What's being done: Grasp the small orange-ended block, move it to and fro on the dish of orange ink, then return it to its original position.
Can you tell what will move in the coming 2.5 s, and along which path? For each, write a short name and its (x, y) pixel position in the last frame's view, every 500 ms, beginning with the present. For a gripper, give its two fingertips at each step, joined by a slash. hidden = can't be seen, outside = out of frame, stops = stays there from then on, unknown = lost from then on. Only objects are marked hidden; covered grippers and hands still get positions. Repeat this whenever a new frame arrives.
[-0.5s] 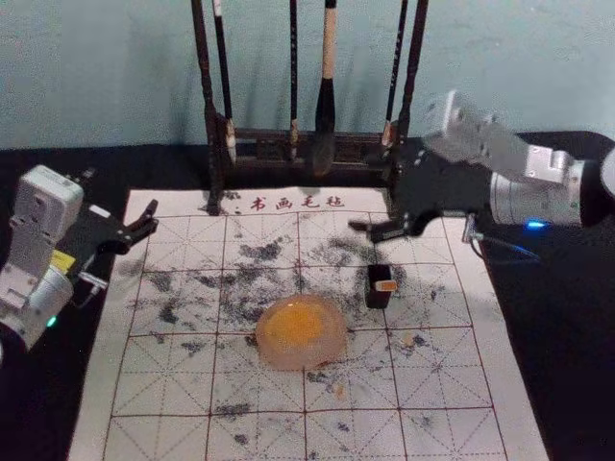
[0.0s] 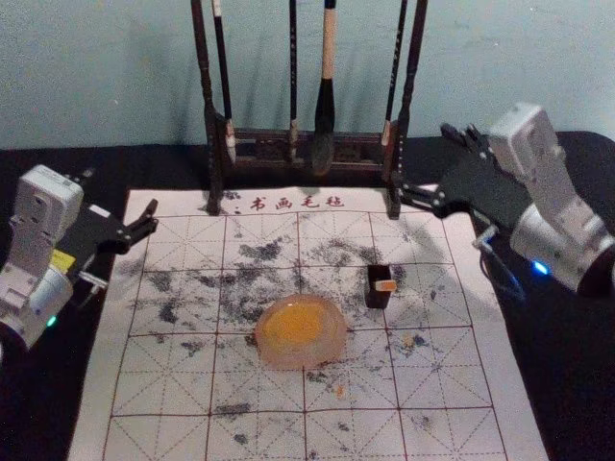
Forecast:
robot's right gripper: (395, 176)/(443, 132) (416, 210)/(469, 178) (417, 224)/(468, 194) stops

